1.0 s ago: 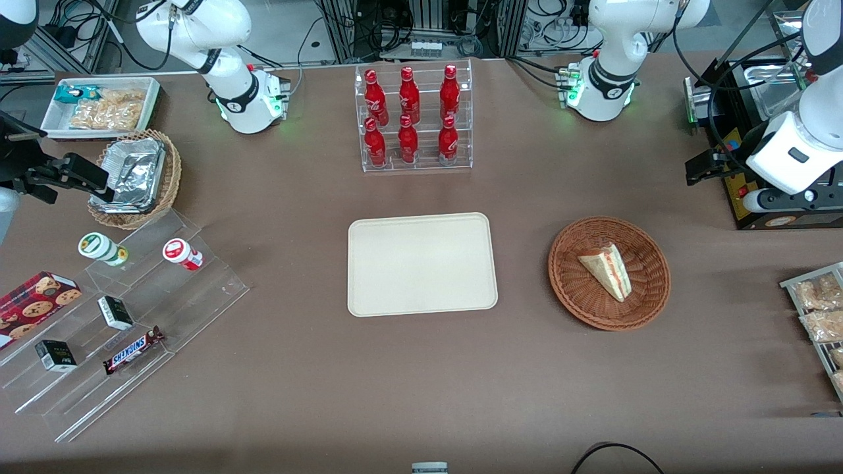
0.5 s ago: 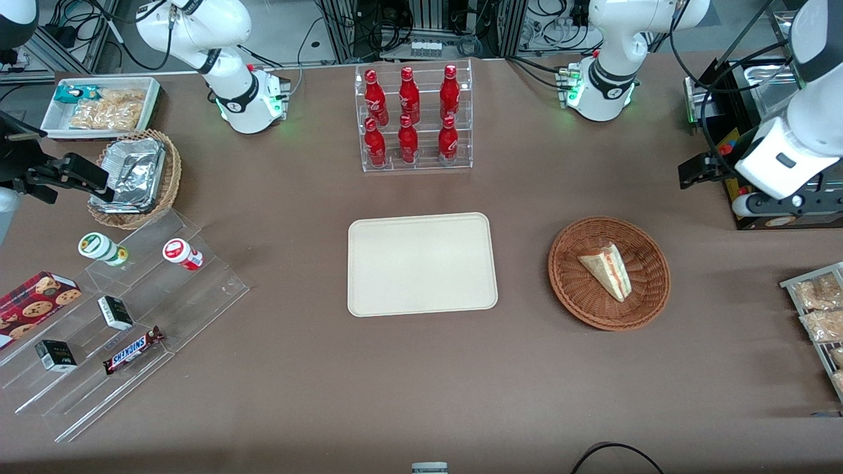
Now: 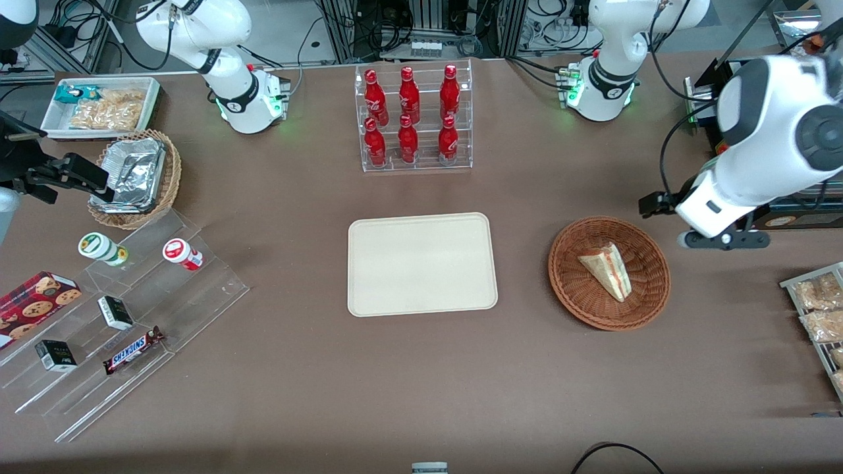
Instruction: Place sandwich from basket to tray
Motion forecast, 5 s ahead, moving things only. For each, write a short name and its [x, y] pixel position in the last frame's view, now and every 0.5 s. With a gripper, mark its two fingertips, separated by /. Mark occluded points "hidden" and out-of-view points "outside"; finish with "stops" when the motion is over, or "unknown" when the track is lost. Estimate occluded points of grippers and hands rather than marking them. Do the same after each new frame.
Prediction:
wrapped triangular sandwich: [607, 271] [607, 271] [607, 271] [607, 271] [607, 271] [607, 271] [612, 271] [565, 270] [507, 269] [454, 267] [430, 266]
gripper: [646, 214]/[692, 213] [624, 231]/[664, 231] [614, 241]/[650, 229] [605, 255]/[631, 232] [597, 263]/[621, 239] [594, 265]/[612, 247] [604, 256]/[609, 251] [579, 247]/[585, 246] [507, 247]/[512, 246] [446, 245]/[451, 244] [425, 246]/[430, 245]

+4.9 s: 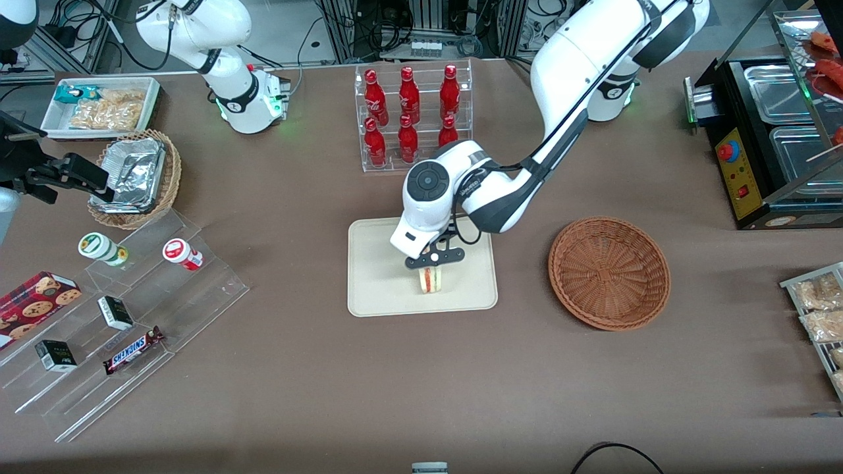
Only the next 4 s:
gripper: [426, 246]/[431, 245] [421, 246]/[427, 245] [410, 249]/[432, 245] [423, 253]/[460, 244] [484, 259]/[521, 244] [529, 258]/[569, 245] [573, 244]/[616, 232] [608, 220]/[654, 213] [649, 191]/[699, 191]

